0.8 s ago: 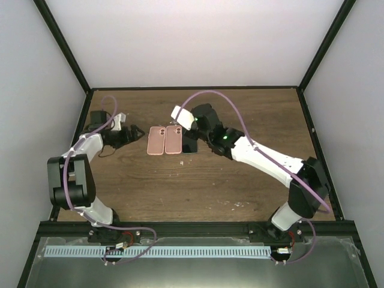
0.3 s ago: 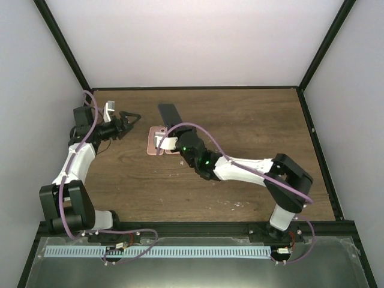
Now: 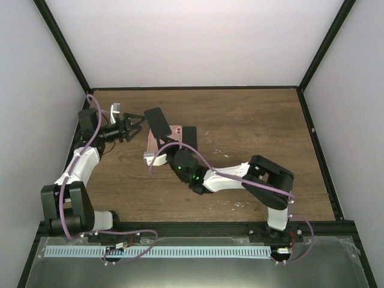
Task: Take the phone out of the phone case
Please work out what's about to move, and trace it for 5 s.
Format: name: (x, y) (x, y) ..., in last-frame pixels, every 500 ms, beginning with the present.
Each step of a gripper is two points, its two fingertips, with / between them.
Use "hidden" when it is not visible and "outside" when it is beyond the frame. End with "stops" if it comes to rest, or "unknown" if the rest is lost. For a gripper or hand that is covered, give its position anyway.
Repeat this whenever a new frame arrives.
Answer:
black smartphone: (158, 122) (152, 124) (150, 122) (149, 121) (160, 123) (170, 125) (179, 128) (202, 130) (208, 132) (207, 136) (206, 138)
robot's left gripper: (142, 127)/(145, 118) (148, 125)/(149, 123) (146, 123)/(146, 123) (144, 122)/(144, 122) (159, 123)/(159, 123) (167, 125)/(167, 126) (163, 120)/(167, 125) (158, 119)/(166, 126) stops
robot's right gripper: (158, 135)/(158, 134) (152, 138)/(152, 137) (152, 142)/(152, 133) (153, 135)/(161, 114) (172, 126)/(178, 116) (176, 131)/(176, 129) (184, 133)/(184, 132) (207, 135)/(207, 135) (212, 136)/(213, 136) (211, 138)/(212, 139) (209, 138)/(211, 141)

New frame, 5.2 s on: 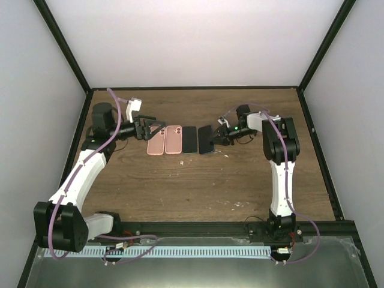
robot's left gripper: (156, 119)/(165, 124) (156, 119)/(165, 124) (155, 119)/(164, 123) (154, 119)/(163, 123) (153, 119)/(162, 123) (152, 119)/(162, 122) (128, 112)/(141, 112) (104, 128)/(123, 126) (110, 138)/(130, 136) (110, 136)/(131, 136) (113, 129)/(134, 130)
robot's right gripper: (209, 140)/(211, 143) (207, 139)/(209, 142) (207, 139)/(210, 143) (207, 137)/(209, 139) (205, 138)/(210, 141) (202, 140)/(213, 141) (203, 134)/(220, 132) (236, 121)/(255, 120) (244, 135)/(265, 131) (245, 136)/(266, 130) (246, 139)/(267, 133)

